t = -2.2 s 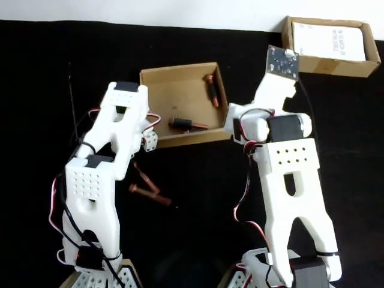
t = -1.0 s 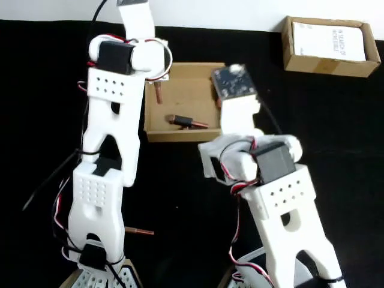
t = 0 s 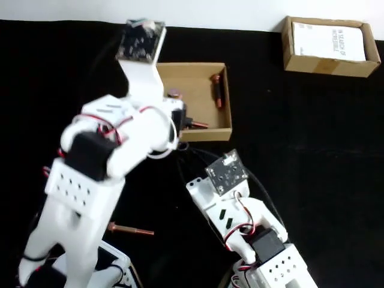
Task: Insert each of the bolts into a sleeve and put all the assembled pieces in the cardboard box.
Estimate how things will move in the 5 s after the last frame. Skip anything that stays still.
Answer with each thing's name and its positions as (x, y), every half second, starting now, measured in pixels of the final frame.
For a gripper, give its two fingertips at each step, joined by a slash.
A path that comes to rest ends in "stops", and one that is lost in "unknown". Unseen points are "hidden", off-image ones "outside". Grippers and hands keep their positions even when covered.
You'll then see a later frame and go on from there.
copper bolt: (178, 112) (195, 121) (191, 119) (190, 125) (192, 125) (191, 130) (193, 136) (205, 142) (218, 108) (204, 72) (195, 84)
black sleeve: (184, 151) (194, 149) (196, 148) (196, 148) (196, 148) (196, 148) (196, 148) (205, 142) (218, 106) (206, 67) hidden
left gripper: (170, 102)/(181, 104) (186, 110)/(198, 113) (181, 108)/(193, 110) (179, 114)/(191, 117) (181, 114)/(193, 116) (181, 120)/(193, 122) (179, 128)/(197, 131) (185, 143)/(211, 153) (134, 142)/(154, 146) (68, 145)/(79, 143) (57, 159)/(64, 159)
right gripper: (179, 156)/(190, 150) (189, 153)/(201, 147) (190, 153)/(202, 147) (190, 153)/(202, 147) (190, 153)/(202, 147) (190, 153)/(202, 147) (190, 153)/(202, 147) (200, 145)/(211, 139) (212, 109)/(224, 105) (198, 76)/(210, 71) (190, 92)/(198, 87)

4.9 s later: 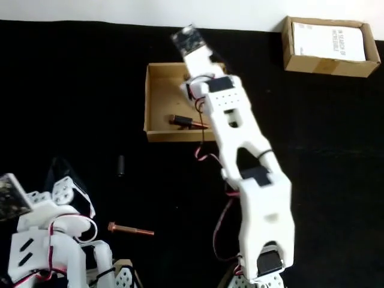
copper bolt: (195, 84) hidden hidden hidden (193, 113) (193, 113) (193, 113) (193, 113) (193, 113) hidden (193, 113)
left gripper: (55, 158)/(62, 158) (62, 163)/(70, 163) (62, 163)/(70, 163) (46, 169)/(54, 168) (34, 175)/(43, 173) (38, 178)/(47, 175) (42, 178)/(51, 175) (45, 177)/(54, 175) (48, 178)/(57, 176) (51, 185)/(65, 183) (67, 200)/(87, 199)
right gripper: (191, 88)/(200, 83) (186, 109)/(193, 103) (166, 94)/(183, 84) (146, 131)/(163, 121) (127, 163)/(144, 152) (117, 168)/(134, 157) (112, 168)/(130, 158) (114, 168)/(129, 161) (116, 168)/(127, 163) (126, 140)/(135, 135) (171, 113)/(180, 109)

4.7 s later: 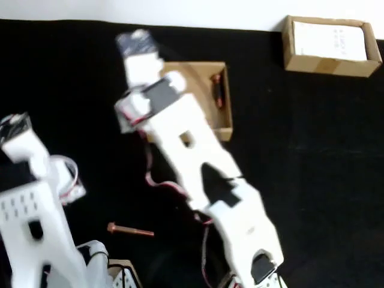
copper bolt: (130, 230) (130, 230) (130, 230) (130, 230) (130, 230) (130, 230) (130, 230) (138, 207) (161, 172) stops
left gripper: (53, 189)/(70, 187) (77, 207)/(99, 207) (87, 221)/(108, 222) (100, 229)/(121, 231) (107, 224)/(128, 229) (111, 226)/(130, 231) (116, 228)/(133, 233) (129, 212)/(143, 213) (139, 172)/(154, 170) (146, 180)/(162, 180) (142, 182)/(160, 179)
right gripper: (133, 122)/(142, 117) (197, 107)/(206, 104) (218, 108)/(227, 106) (233, 107)/(242, 105) (235, 108)/(244, 106) (235, 109)/(244, 107) (236, 105)/(245, 104) stops

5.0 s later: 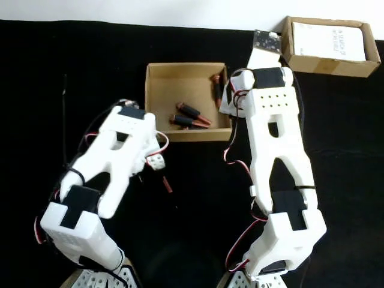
copper bolt: (161, 172) (161, 172) (161, 172) (159, 173) (157, 173) (149, 137) (142, 153) (132, 168) (148, 140) (167, 135) (173, 138)
black sleeve: hidden hidden hidden hidden hidden hidden (198, 163) (197, 166) (191, 161) (188, 163) (187, 163)
left gripper: (142, 182)/(160, 179) (140, 176)/(158, 173) (143, 167)/(159, 164) (146, 168)/(159, 167) (149, 163)/(158, 162) (142, 124)/(152, 122) (134, 137)/(145, 136) (122, 152)/(134, 152) (135, 130)/(149, 132) (153, 124)/(168, 127) (159, 128)/(174, 131)
right gripper: (238, 106)/(247, 105) (238, 106)/(247, 105) (238, 106)/(247, 105) (238, 106)/(247, 105) (238, 106)/(247, 105) (211, 114)/(221, 111) (192, 169)/(204, 163) (189, 174)/(205, 168) (183, 168)/(199, 162) (180, 169)/(195, 163) (180, 170)/(195, 163)

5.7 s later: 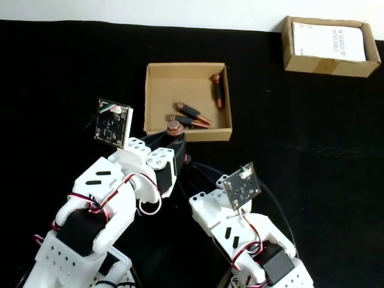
copper bolt: (181, 143) (181, 149) (193, 156) (197, 127) (183, 105) (183, 106) (188, 110) hidden hidden (198, 103) (195, 107)
black sleeve: (187, 164) (187, 164) (194, 160) (195, 125) (180, 102) (178, 103) hidden hidden hidden (195, 102) (193, 106)
left gripper: (168, 133)/(183, 136) (168, 145)/(192, 152) (148, 151)/(168, 155) (101, 148)/(113, 149) (67, 151)/(76, 152) (58, 159)/(65, 159) (58, 160)/(65, 161) (58, 159)/(65, 160) (59, 157)/(66, 158) (62, 152)/(69, 153) (73, 149)/(81, 150)
right gripper: (179, 170)/(194, 164) (179, 170)/(194, 164) (187, 165)/(201, 158) (188, 131)/(203, 126) (176, 108)/(187, 102) (176, 109)/(183, 102) (182, 114)/(188, 106) (183, 117)/(192, 104) (191, 118)/(204, 107) (203, 138)/(218, 130) (219, 159)/(231, 156)

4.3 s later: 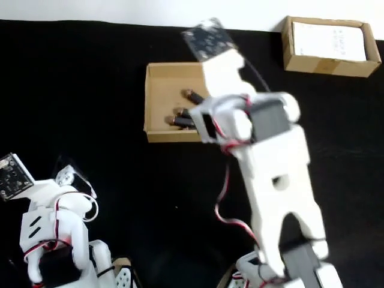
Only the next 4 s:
copper bolt: (200, 101) (195, 107) stops
black sleeve: (197, 99) (193, 106) stops
left gripper: (60, 156)/(67, 157) (65, 146)/(73, 148) (86, 153)/(94, 153) (94, 174)/(102, 174) (98, 204)/(106, 204) (97, 207)/(106, 207) stops
right gripper: (197, 119)/(212, 109) (212, 166)/(226, 162) (230, 148)/(239, 148) (239, 167)/(247, 167) (246, 200)/(254, 200) (253, 206)/(261, 206) stops

